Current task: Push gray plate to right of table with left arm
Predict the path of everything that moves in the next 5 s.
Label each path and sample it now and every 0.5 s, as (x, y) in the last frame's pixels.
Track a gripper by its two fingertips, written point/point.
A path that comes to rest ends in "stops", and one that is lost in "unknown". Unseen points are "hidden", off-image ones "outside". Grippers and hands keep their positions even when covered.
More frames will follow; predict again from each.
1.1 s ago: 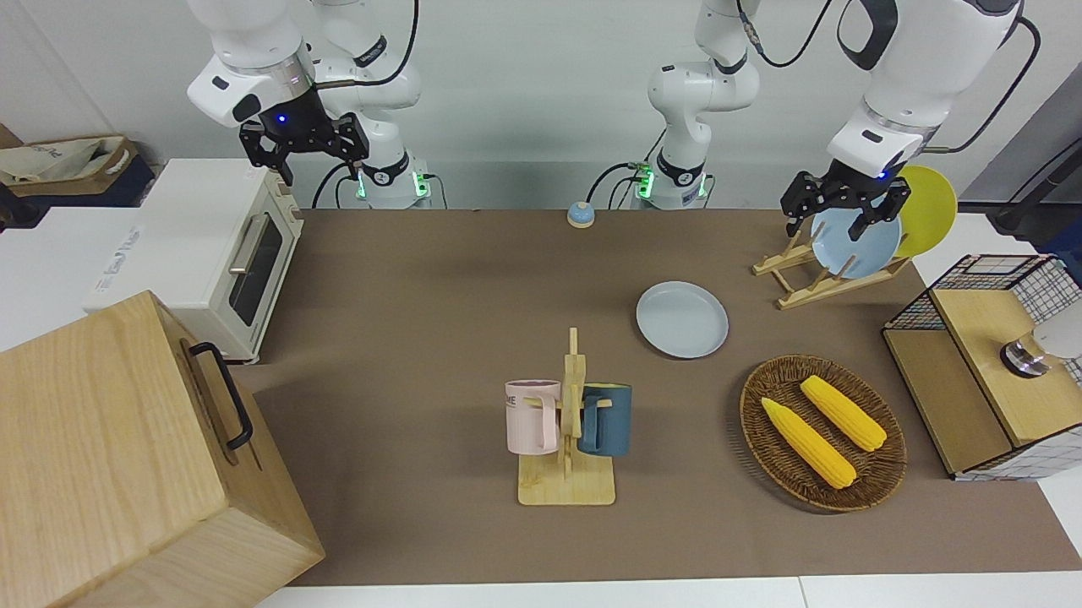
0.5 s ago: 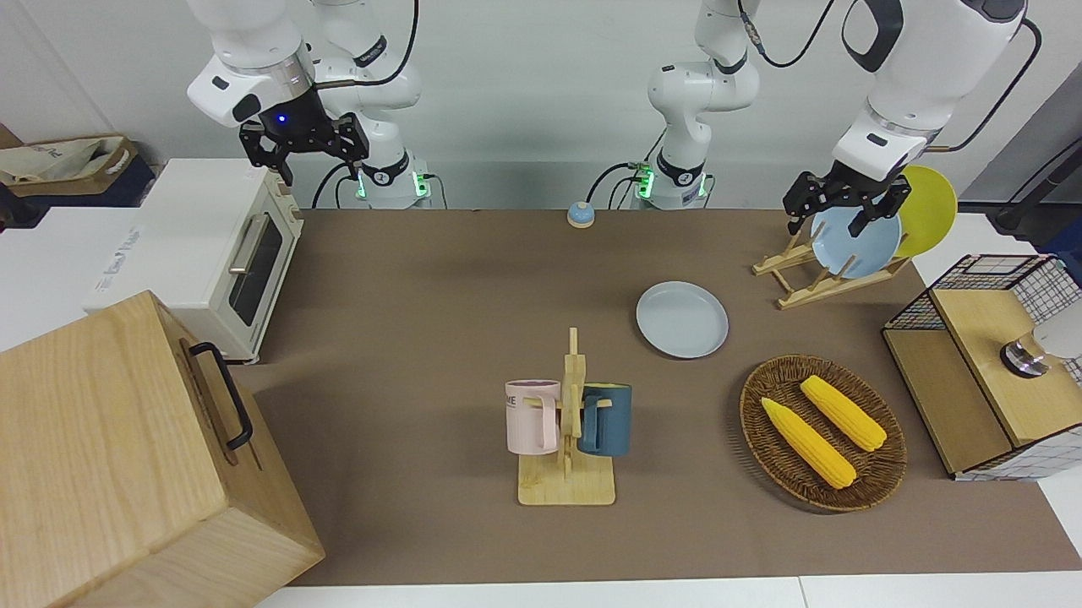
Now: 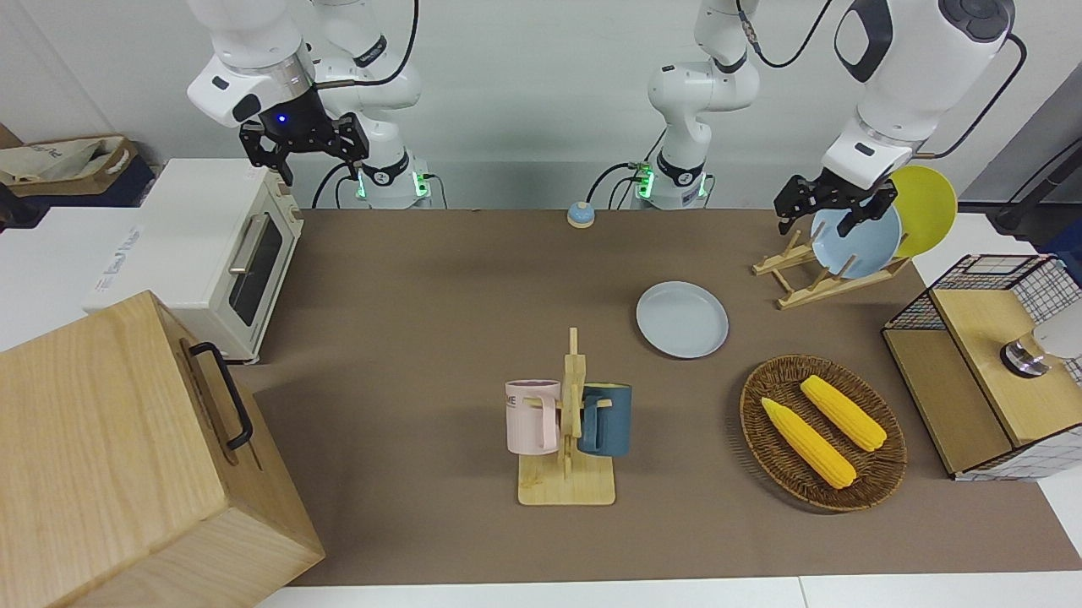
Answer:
gray plate: (681, 319) (681, 319) (681, 319) (681, 319) (681, 319) (681, 319) (681, 319) (681, 319) (676, 319) (646, 317) (597, 314)
right gripper: (783, 233)/(842, 236) (772, 236)/(829, 238) (759, 253)/(813, 255) (739, 280)/(788, 280) (716, 299)/(761, 298) (702, 311)/(746, 309) (702, 315)/(741, 313) (710, 317)/(730, 317) (712, 318)/(717, 317) (682, 315)/(687, 315) (632, 311)/(637, 310)

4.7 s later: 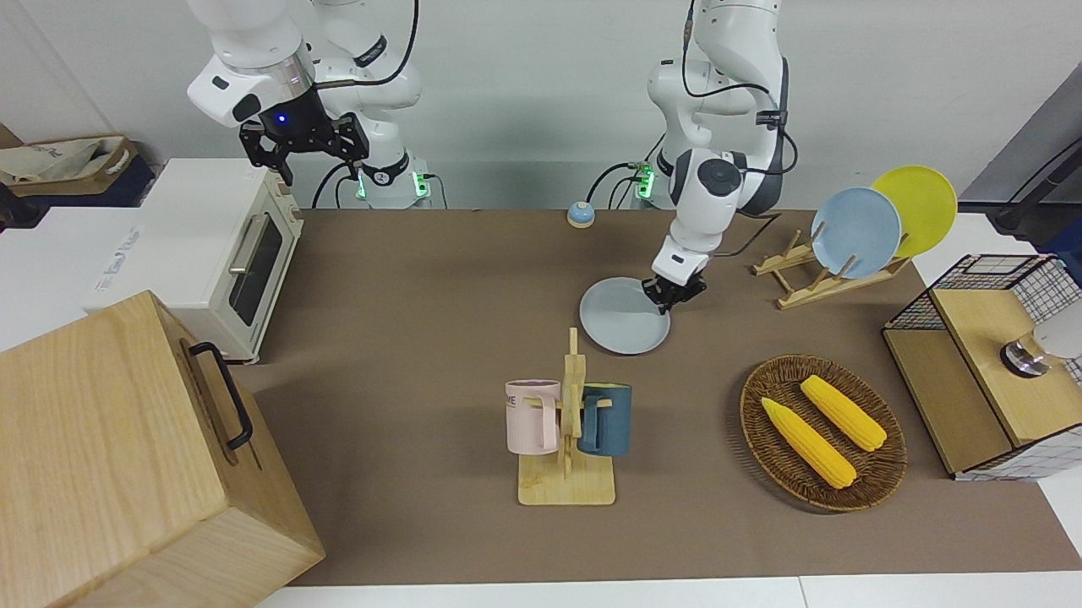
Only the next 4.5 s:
gray plate: (626, 316) (571, 312) (519, 311) (479, 312) (456, 311) stops
right gripper: (661, 312)/(666, 312) (607, 309)/(612, 307) (554, 304)/(559, 304) (514, 302)/(519, 301) (493, 302)/(498, 301) (487, 302)/(513, 296) (499, 295)/(544, 287) (547, 272)/(598, 269) (588, 255)/(641, 255) (620, 243)/(675, 247)

